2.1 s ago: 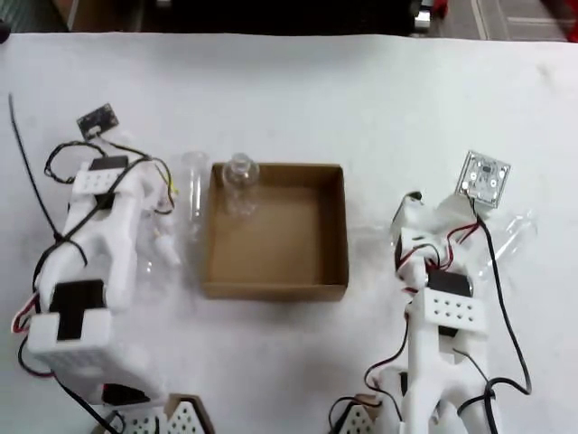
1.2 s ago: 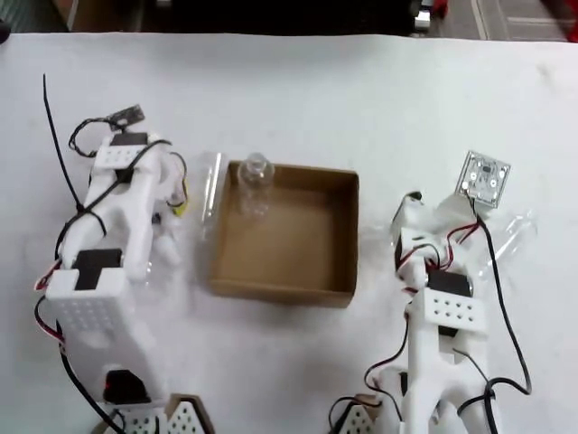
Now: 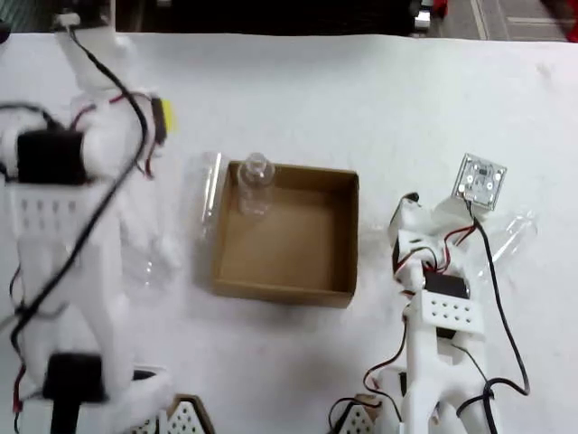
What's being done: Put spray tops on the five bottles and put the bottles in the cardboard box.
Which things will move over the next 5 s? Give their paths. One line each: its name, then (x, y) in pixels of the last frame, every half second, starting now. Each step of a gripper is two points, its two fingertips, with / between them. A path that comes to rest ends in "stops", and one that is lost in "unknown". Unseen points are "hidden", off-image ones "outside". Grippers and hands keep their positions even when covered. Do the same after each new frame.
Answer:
white spray top: hidden (126, 128) (172, 86) (222, 72) (251, 63) (258, 69) (259, 82) hidden hidden hidden hidden
left gripper: (137, 137)/(157, 136) (116, 118)/(146, 116) (161, 65)/(196, 66) (213, 54)/(243, 55) (243, 47)/(271, 47) (251, 54)/(277, 54) (253, 70)/(277, 69) (253, 90)/(283, 92) (252, 111)/(292, 117) (252, 114)/(293, 120) (185, 127)/(226, 129)

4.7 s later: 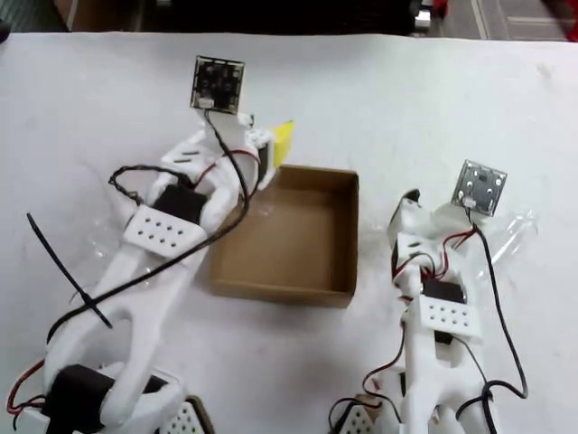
left gripper: (252, 114)/(293, 120) (140, 135)/(181, 135) (80, 171)/(118, 170) (125, 198)/(157, 205) (153, 200)/(184, 205) (157, 204)/(187, 208) (161, 212)/(190, 218) (171, 212)/(201, 218) (180, 211)/(210, 216) stops

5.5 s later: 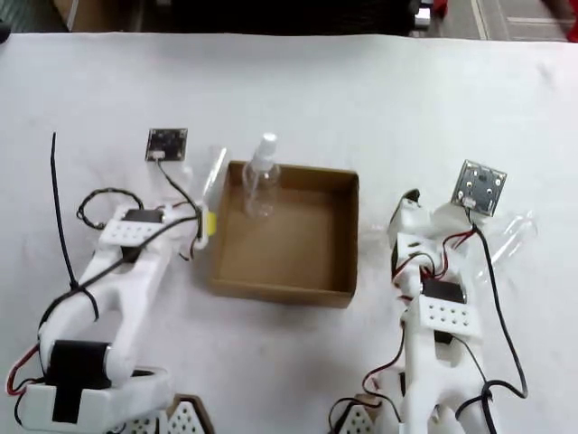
clear plastic bottle: (209, 190) (209, 190) (202, 186) (202, 186) (202, 186) (200, 184) (195, 176) (185, 172) (171, 170) (157, 168) (84, 150)
left gripper: (182, 212)/(213, 217) (184, 212)/(214, 219) (187, 214)/(204, 218) (188, 216)/(204, 220) (187, 217)/(203, 220) (184, 219)/(201, 221) (178, 216)/(196, 219) (167, 213)/(187, 216) (155, 213)/(177, 215) (142, 213)/(167, 214) (80, 201)/(119, 199)

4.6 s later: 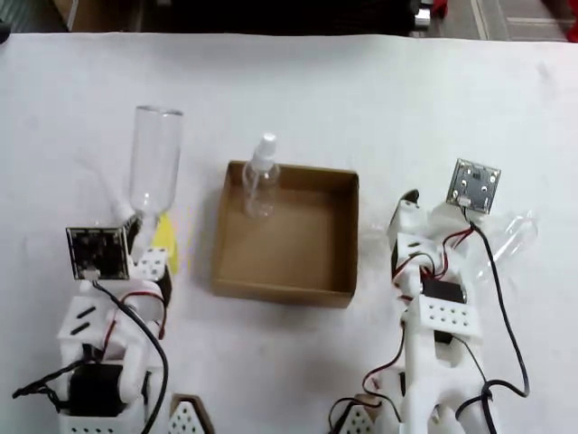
clear plastic bottle: (154, 168) (66, 145) (101, 148) (186, 174) (249, 204) (312, 234) (314, 218) (311, 212) (314, 211) (329, 226) (323, 221)
left gripper: (140, 213)/(165, 214) (65, 198)/(108, 196) (93, 202)/(138, 204) (161, 218)/(197, 228) (209, 233)/(237, 250) (257, 247)/(277, 272) (257, 232)/(278, 256) (255, 229)/(278, 253) (260, 233)/(283, 256) (275, 245)/(295, 269) (275, 249)/(294, 268)
right gripper: (448, 212)/(454, 214) (448, 212)/(454, 214) (449, 212)/(455, 214) (455, 211)/(462, 214) (465, 209)/(472, 212) (476, 207)/(483, 211) (481, 212)/(489, 214) (434, 225)/(444, 226) (349, 227)/(359, 225) (319, 209)/(326, 203) (331, 192)/(339, 187)

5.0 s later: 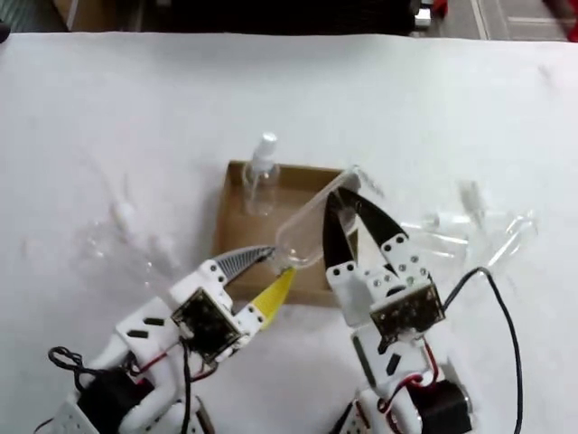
clear plastic bottle: (323, 221) (322, 221) (289, 220) (284, 223) (280, 225) (280, 226) (280, 226) (280, 226) (281, 226) (280, 228) (279, 231)
left gripper: (275, 249)/(294, 268) (275, 249)/(294, 268) (273, 244)/(285, 259) (267, 242)/(281, 255) (218, 217)/(235, 226) (170, 177)/(186, 181) (145, 167)/(161, 168) stops
right gripper: (331, 192)/(339, 187) (331, 192)/(339, 188) (311, 203)/(318, 199) (341, 190)/(350, 188) (359, 175)/(367, 174) (338, 169)/(348, 167) (311, 182)/(326, 176) (302, 186)/(321, 182) (298, 188)/(319, 186) (297, 192)/(319, 194) (299, 198)/(320, 204)

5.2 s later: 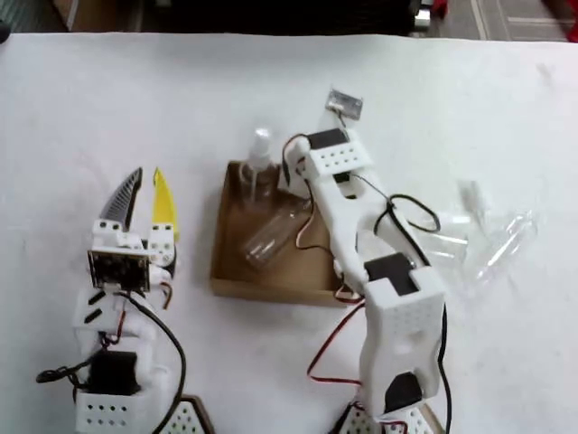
clear plastic bottle: (279, 232) (281, 228) (300, 201) (314, 171) (315, 168) (312, 179) (307, 179) (302, 179) (296, 180) (290, 181) (287, 182)
white spray top: (258, 154) (258, 154) (259, 152) (260, 151) (260, 151) (260, 151) (260, 151) (259, 150) (256, 148) (252, 146) (248, 146)
right gripper: (300, 201)/(320, 208) (301, 194)/(316, 203) (317, 156)/(335, 162) (325, 115)/(347, 115) (312, 119)/(334, 113) (295, 147)/(313, 137) (291, 147)/(309, 138) (287, 147)/(303, 139) (280, 150)/(296, 141) (274, 152)/(290, 142) (271, 154)/(286, 143)

